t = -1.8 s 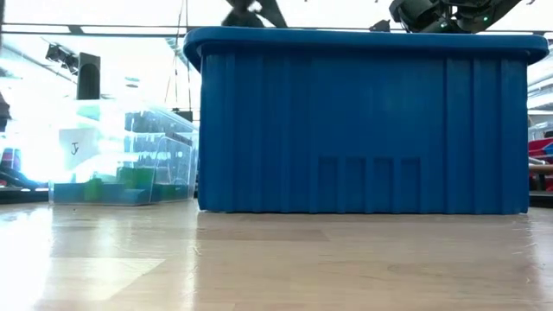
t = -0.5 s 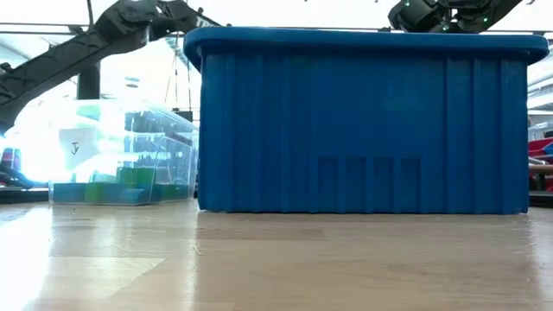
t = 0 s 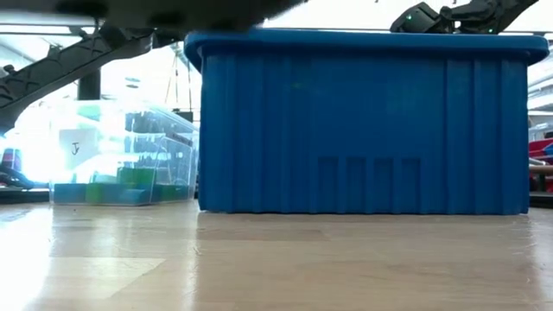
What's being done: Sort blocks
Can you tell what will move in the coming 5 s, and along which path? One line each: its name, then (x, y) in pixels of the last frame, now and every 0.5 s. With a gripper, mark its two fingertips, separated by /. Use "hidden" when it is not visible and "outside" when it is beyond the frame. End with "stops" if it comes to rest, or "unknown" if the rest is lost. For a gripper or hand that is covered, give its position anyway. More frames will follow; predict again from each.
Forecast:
large blue plastic bin: (365, 121) (365, 121) (365, 121) (365, 121) (365, 121) (365, 121) (365, 121) (365, 121) (365, 121) (365, 121) (396, 118)
flat green block: hidden hidden hidden hidden (169, 82) (138, 148) (134, 173) stops
robot's left gripper: (283, 188)/(303, 189) (289, 189)/(297, 191) (295, 136)/(302, 138) (265, 77)/(272, 79) (181, 75)/(190, 77) (144, 111)/(161, 115) (174, 105)/(192, 106) (181, 102)/(199, 102) (187, 100)/(205, 99) (195, 100)/(211, 97) (253, 35)/(262, 29)
robot's right gripper: (357, 117)/(363, 123) (355, 115)/(361, 121) (355, 115)/(361, 121) (355, 115)/(361, 121) (355, 115)/(362, 122) (346, 101)/(353, 111) (313, 112)/(325, 121) (311, 168)/(327, 171) (314, 186)/(326, 187) (306, 141)/(312, 144) (308, 38)/(310, 48)

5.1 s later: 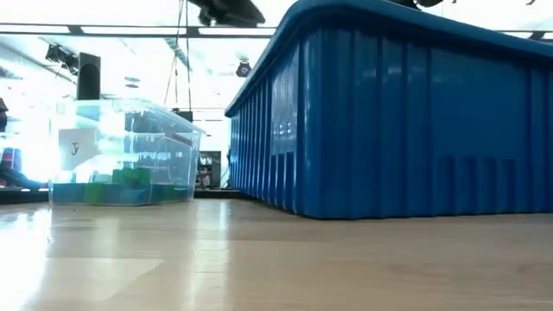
small teal block: hidden (289, 5) hidden hidden (191, 61) (144, 131) (147, 185) stops
robot's left gripper: (258, 26)/(267, 21) outside outside outside/(280, 2) (190, 63)/(198, 62) (136, 98)/(158, 97) (144, 101)/(171, 98) (150, 100)/(178, 95) (160, 97)/(187, 90) (162, 97)/(189, 89) (165, 98)/(191, 90)
robot's right gripper: (306, 28)/(306, 38) outside outside outside (318, 34)/(324, 48) (296, 101)/(305, 109) (284, 156)/(296, 160) (289, 185)/(301, 187) (298, 191)/(304, 188) (293, 196)/(295, 194) (299, 152)/(299, 152)

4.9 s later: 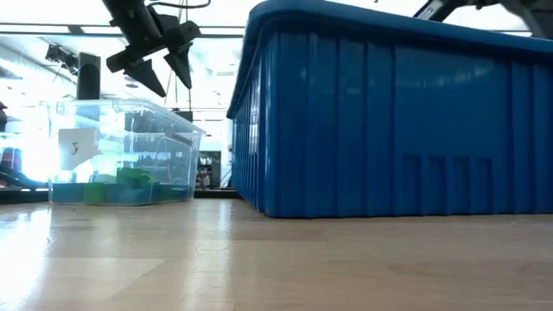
robot's left gripper: (165, 96)/(191, 88) (205, 69)/(225, 54) (238, 28)/outside (263, 18)/outside (267, 24)/outside (268, 27)/outside (265, 31)/outside (257, 45)/(278, 14) (267, 37)/(283, 7) (272, 28)/(279, 14) (264, 26)/(271, 13)
robot's right gripper: (299, 167)/(299, 166) (303, 93)/(303, 94) (294, 69)/(294, 69) (287, 60)/(287, 58) (285, 57)/(285, 55) (282, 51)/(282, 50) (290, 64)/(291, 61) (277, 39)/(276, 37) (270, 22)/(269, 20) (270, 24)/(270, 21) (275, 30)/(276, 26)

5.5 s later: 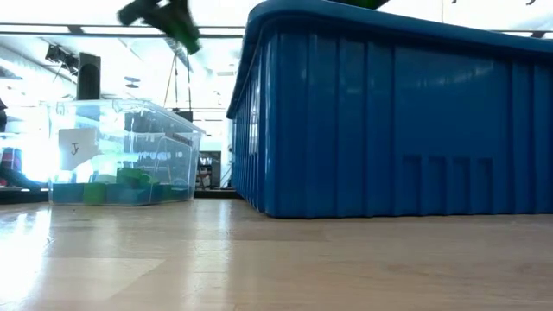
long light green block: (182, 35) (132, 103) (109, 156) (99, 178) stops
robot's left gripper: (189, 43)/(199, 38) (135, 89)/(153, 89) (169, 79)/(194, 72) (177, 81)/(202, 74) (178, 83)/(203, 77) (179, 83)/(203, 77) (177, 84)/(202, 77) (268, 18)/(278, 0) outside/(315, 11) outside/(328, 4) outside/(333, 6)
robot's right gripper: (297, 40)/(302, 40) (300, 82)/(305, 83) (316, 142)/(324, 141) (331, 184)/(335, 181) (335, 181)/(334, 181) (326, 184)/(328, 183) (323, 171)/(323, 171) (319, 48)/(314, 58) outside/(309, 12) outside/(307, 6) outside/(306, 6)

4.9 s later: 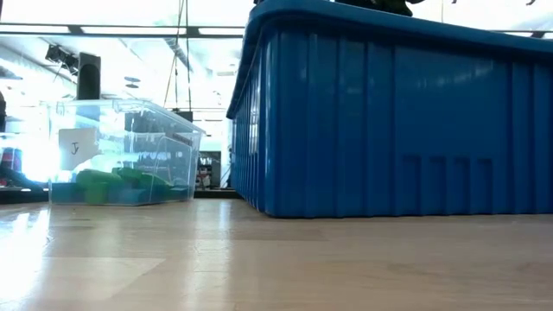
small dark green block: hidden hidden hidden hidden (161, 60) (157, 84) (150, 122) (143, 161) (141, 176) stops
robot's left gripper: outside/(334, 7) (326, 2)/(330, 8) (290, 4)/(299, 8) (248, 7)/(257, 6) (184, 53)/(194, 52) (150, 78)/(161, 79) (136, 98)/(153, 99) (146, 103)/(171, 103) (148, 103)/(172, 103) (152, 101)/(176, 101) (236, 23)/(252, 18)
robot's right gripper: outside/(306, 7) outside/(302, 8) outside/(317, 14) (321, 31)/(320, 47) (317, 56)/(317, 70) (318, 63)/(319, 74) (325, 80)/(326, 87) (346, 145)/(344, 141) (345, 188)/(343, 183) (347, 185)/(345, 183) (326, 65)/(324, 71)

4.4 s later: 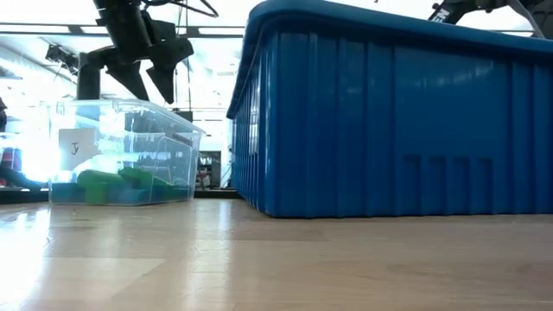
small green block: hidden hidden hidden hidden hidden hidden hidden hidden (158, 88) (131, 116) (126, 164)
robot's left gripper: (148, 102)/(172, 103) (221, 44)/(238, 39) outside outside outside (238, 2)/(250, 7) outside/(210, 1) (222, 28)/(231, 27) (150, 95)/(161, 95) (132, 119)/(144, 120) (135, 118)/(155, 119)
robot's right gripper: (346, 189)/(345, 187) (329, 94)/(328, 98) outside/(303, 2) outside outside outside/(295, 14) (309, 73)/(315, 78) (303, 115)/(309, 117) (299, 131)/(306, 131) (303, 148)/(311, 148) (301, 157)/(309, 157)

